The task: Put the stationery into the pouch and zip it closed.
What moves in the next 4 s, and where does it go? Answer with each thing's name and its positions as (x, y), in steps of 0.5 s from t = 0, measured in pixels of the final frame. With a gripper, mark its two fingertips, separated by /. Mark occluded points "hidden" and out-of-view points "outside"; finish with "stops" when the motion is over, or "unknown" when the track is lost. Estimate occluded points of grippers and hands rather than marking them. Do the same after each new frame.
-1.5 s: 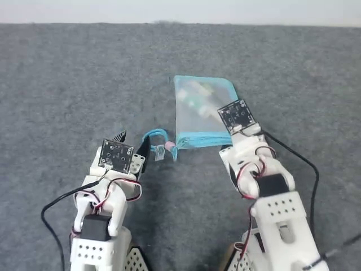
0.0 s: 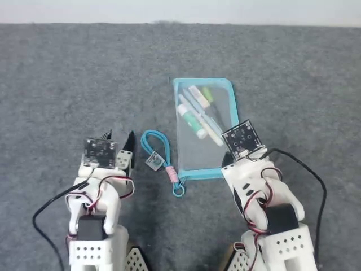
left gripper: (111, 129)/(133, 130) (99, 129)/(124, 127) (107, 132)/(131, 131) (111, 136)/(135, 136) (115, 158)/(124, 160) (116, 169)/(120, 171) stops
right gripper: (229, 151)/(240, 148) (237, 154)/(248, 151) (247, 152)/(258, 151) (246, 159)/(254, 157) (245, 161)/(252, 160) (248, 175)/(253, 174) stops

